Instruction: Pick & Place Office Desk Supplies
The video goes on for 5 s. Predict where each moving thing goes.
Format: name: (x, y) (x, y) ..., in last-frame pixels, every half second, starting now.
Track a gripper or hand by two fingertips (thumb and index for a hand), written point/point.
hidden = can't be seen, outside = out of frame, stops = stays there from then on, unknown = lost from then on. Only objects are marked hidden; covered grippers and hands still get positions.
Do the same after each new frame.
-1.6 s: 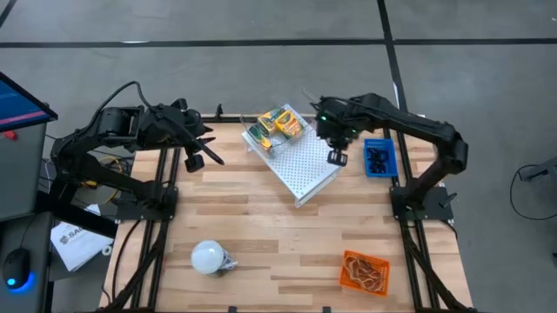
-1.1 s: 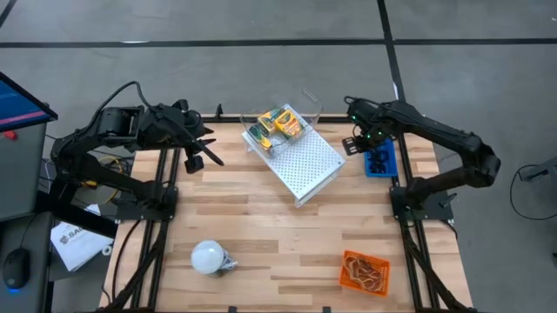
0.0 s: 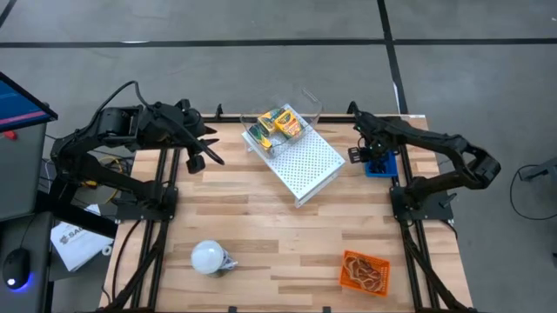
blue basket with black clips: (380, 157) (375, 149) (371, 141) (342, 147) (332, 146) (328, 147) (326, 149) stops
robot's left gripper: (216, 133)/(218, 140) (218, 132)/(220, 138) (218, 132)/(220, 138) (219, 134)/(220, 140) (219, 140)/(220, 146) (219, 140)/(220, 146) (219, 140)/(220, 146) (219, 141)/(220, 148) (219, 142)/(220, 148) (221, 139)/(222, 145) (230, 153)/(230, 159)
robot's right gripper: (363, 160)/(371, 158) (366, 162)/(366, 162) (362, 146)/(363, 146) (334, 156)/(334, 156) (321, 154)/(321, 154) (320, 158)/(320, 158) (315, 161)/(315, 161) (306, 159)/(310, 155) (312, 161)/(317, 157) (350, 244)/(353, 238) (362, 266)/(366, 258)

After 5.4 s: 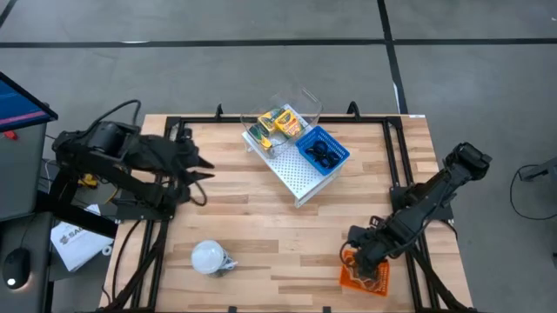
orange basket with rubber bands: (365, 273) (365, 273) (365, 273) (365, 273) (365, 273) (365, 272) (362, 267) (346, 245) (327, 213) (311, 192) (298, 188)
robot's left gripper: (215, 167)/(215, 173) (207, 179)/(207, 185) (212, 181)/(213, 187) (212, 180)/(213, 186) (212, 183)/(212, 190) (210, 188)/(210, 194) stops
robot's right gripper: (363, 259)/(366, 247) (365, 260)/(367, 249) (366, 260)/(368, 250) (365, 286)/(367, 277) (361, 294)/(363, 283) (360, 297)/(363, 286) (358, 293)/(358, 292) (342, 263)/(342, 263) (315, 225)/(315, 225) (298, 201)/(298, 201) (287, 199)/(287, 199)

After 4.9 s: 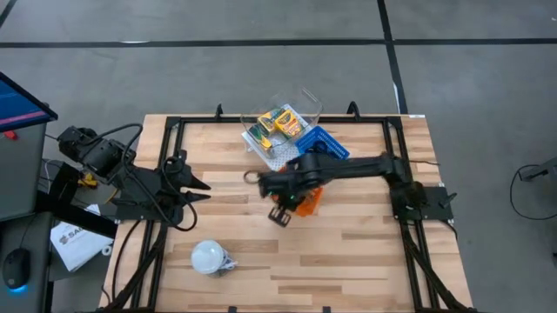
orange basket with rubber bands: (298, 191) (298, 177) (296, 170) (293, 171) (292, 172) (292, 172) (293, 172) (295, 170) stops
robot's right gripper: (285, 201)/(285, 201) (287, 187)/(287, 187) (285, 177)/(285, 177) (282, 181)/(282, 180) (279, 178)/(282, 175) (269, 180)/(272, 178) (271, 188)/(271, 188) (273, 181)/(273, 181) (269, 178)/(269, 178) (296, 160)/(296, 160) (349, 141)/(349, 141)

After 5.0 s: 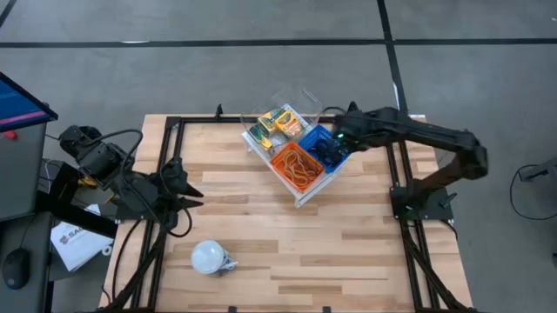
robot's left gripper: (203, 196)/(203, 203) (203, 194)/(203, 201) (204, 191)/(204, 197) (193, 156)/(195, 162) (203, 168)/(203, 171) (214, 174)/(214, 175) (219, 185)/(219, 186) (221, 181)/(221, 182) stops
robot's right gripper: (349, 141)/(349, 141) (351, 145)/(351, 145) (355, 141)/(355, 141) (353, 136)/(353, 136) (339, 147)/(339, 147) (326, 151)/(326, 151) (325, 160)/(325, 160) (322, 162)/(322, 162) (330, 175)/(330, 175) (350, 185)/(350, 185) (351, 187)/(351, 187)

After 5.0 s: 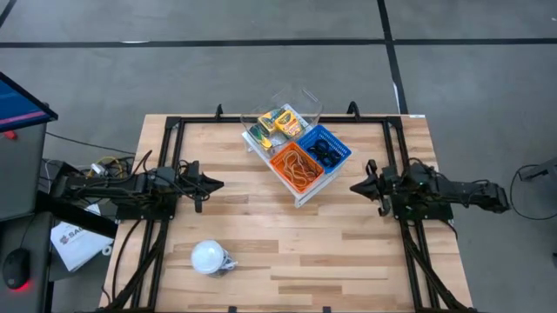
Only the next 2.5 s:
gloved human hand: outside outside outside (0, 310)/(4, 295) (0, 274)/(12, 260) (1, 270)/(15, 257)

